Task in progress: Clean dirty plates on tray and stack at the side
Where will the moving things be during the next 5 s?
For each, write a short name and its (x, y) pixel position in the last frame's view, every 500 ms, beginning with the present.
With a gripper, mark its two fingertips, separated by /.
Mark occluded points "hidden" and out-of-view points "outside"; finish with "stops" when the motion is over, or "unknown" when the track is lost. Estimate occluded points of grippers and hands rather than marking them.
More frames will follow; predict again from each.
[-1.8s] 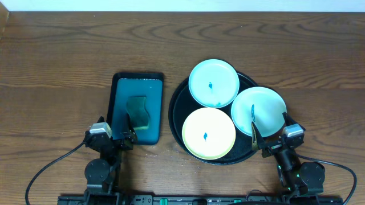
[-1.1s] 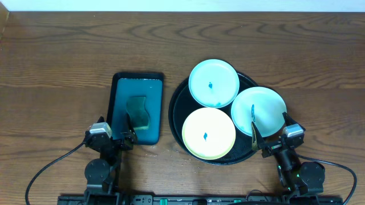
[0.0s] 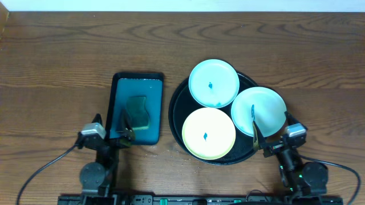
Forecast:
green and yellow sponge: (137, 113) (137, 113) (138, 113) (139, 114) (140, 115) (140, 118) (141, 117) (152, 112) (179, 116) (195, 119) (200, 122)
robot's left gripper: (98, 113)/(121, 109) (98, 94)/(124, 88) (119, 108)/(137, 102) (140, 118)/(141, 117) (133, 115)/(144, 111) (138, 113)/(139, 112) (135, 113)/(137, 112) (148, 107)/(150, 106) (177, 107)/(179, 107) (201, 124)/(203, 124) (215, 122)/(216, 122)
robot's right gripper: (255, 121)/(285, 112) (256, 87)/(286, 81) (243, 82)/(265, 81) (237, 86)/(257, 84) (237, 90)/(257, 88) (232, 100)/(251, 97) (233, 126)/(245, 125) (231, 135)/(237, 135) (230, 125)/(230, 125) stops

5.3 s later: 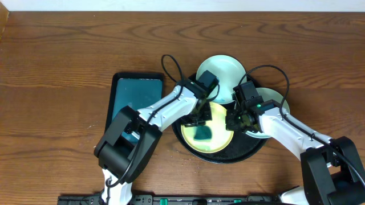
green and yellow sponge: (202, 124) (195, 119) (217, 126) (198, 117) (178, 108) (146, 106) (138, 112) stops
yellow plate: (207, 128) (206, 124) (207, 124) (207, 124) (206, 124) (215, 109) (220, 102) (219, 100) (218, 99) stops
robot's left gripper: (199, 124)/(200, 124) (193, 118)/(194, 117) (217, 124)/(218, 124) (185, 119)/(186, 119) (179, 106)/(181, 106) (134, 99)/(135, 98) (132, 110)/(134, 109) stops
robot's right gripper: (232, 123)/(232, 123) (231, 123)/(231, 123) (232, 123)/(232, 123) (231, 124)/(231, 124) (231, 123)/(231, 123) (241, 106)/(241, 106) (245, 94)/(245, 94) (233, 94)/(233, 94) (231, 95)/(231, 95) (231, 95)/(231, 95) (234, 93)/(234, 93)

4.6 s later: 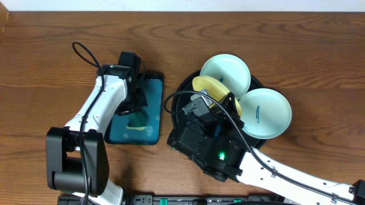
green and yellow sponge: (137, 113) (137, 114) (137, 114) (137, 114) (137, 114) (137, 114) (138, 115) (139, 116) (144, 115) (151, 112) (148, 114)
yellow plate: (217, 98) (217, 99) (225, 93) (270, 89) (321, 91) (317, 96) stops
mint plate with blue streak: (263, 113) (263, 113) (263, 113) (263, 113) (263, 113) (263, 113) (263, 112) (248, 112) (224, 122) (217, 132) (217, 132)
mint plate with blue dot: (225, 78) (225, 78) (225, 78) (225, 78) (225, 78) (225, 78) (224, 78) (219, 77) stops
robot's left gripper: (132, 110)/(134, 110) (132, 110)/(134, 110) (132, 111)/(134, 110) (132, 111)/(134, 111) (132, 111)/(134, 111) (132, 111)/(134, 111) (133, 111)/(135, 111) (134, 113)/(136, 113) (134, 109)/(136, 108) (140, 104)/(142, 103) (137, 115)/(138, 114)
robot's right gripper: (230, 95)/(230, 95) (232, 93)/(232, 93) (235, 94)/(235, 94) (324, 87)/(324, 87) (340, 103)/(345, 111) (298, 90)/(309, 100) (281, 111)/(292, 115) (282, 113)/(282, 113) (243, 127)/(243, 127) (241, 130)/(241, 130) (241, 130)/(241, 130)

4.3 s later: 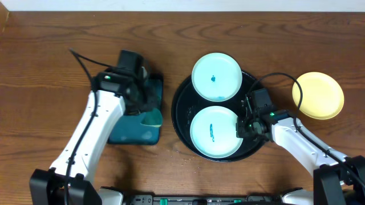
green and yellow sponge: (152, 111) (149, 113) (146, 115) (171, 115) (208, 121) (210, 126) (214, 125) (215, 124) (205, 122) stops
robot's left gripper: (149, 105)/(150, 105) (132, 108)/(134, 107) (137, 115)/(139, 115) (164, 100)/(166, 99) (214, 117)/(216, 117) (202, 125)/(203, 125) (211, 118)/(213, 117) (222, 128)/(224, 128) (192, 120)/(193, 120) (217, 117)/(218, 117) (207, 121)/(209, 121)

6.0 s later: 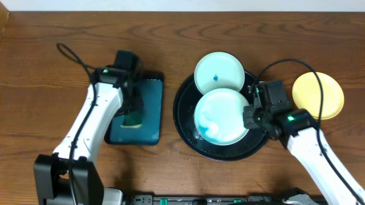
mint plate with blue streak: (222, 116) (224, 115) (220, 108) (220, 105) (221, 104) (221, 103) (221, 103) (227, 105) (257, 98) (299, 86) (301, 87)
robot's right gripper: (250, 112)/(250, 112) (251, 105)/(251, 105) (240, 105)/(240, 105) (240, 102)/(240, 102) (240, 102)/(240, 102) (240, 102)/(240, 102) (239, 103)/(239, 103) (243, 101)/(243, 101) (286, 92)/(286, 92) (335, 102)/(335, 102) (310, 69)/(320, 76)

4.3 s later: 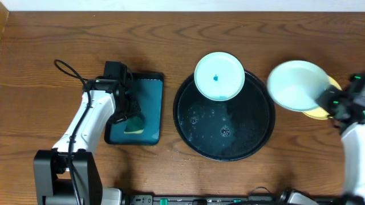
green and yellow sponge: (134, 118) (134, 118) (134, 117) (134, 117) (134, 117) (134, 117) (141, 117) (167, 117) (186, 117) (174, 112) (162, 107)
mint plate with blue dot: (220, 76) (220, 76) (220, 76) (221, 87) (224, 101) (224, 102) (219, 111) (213, 123) (211, 126) stops
robot's left gripper: (128, 114)/(130, 114) (128, 114)/(130, 113) (128, 114)/(130, 113) (128, 113)/(130, 113) (128, 113)/(130, 113) (128, 113)/(130, 113) (134, 114)/(135, 114) (173, 107)/(175, 107) (172, 112)/(173, 112) (137, 114)/(139, 113) (140, 112)/(141, 111)
robot's right gripper: (329, 98)/(329, 98) (332, 87)/(339, 97) (255, 70)/(269, 71) (241, 76)/(241, 76) (251, 87)/(253, 87) (240, 98)/(249, 97) (245, 111)/(245, 111) (235, 121)/(235, 121) (235, 124)/(235, 124) (236, 123)/(239, 123) (237, 122)/(237, 122)

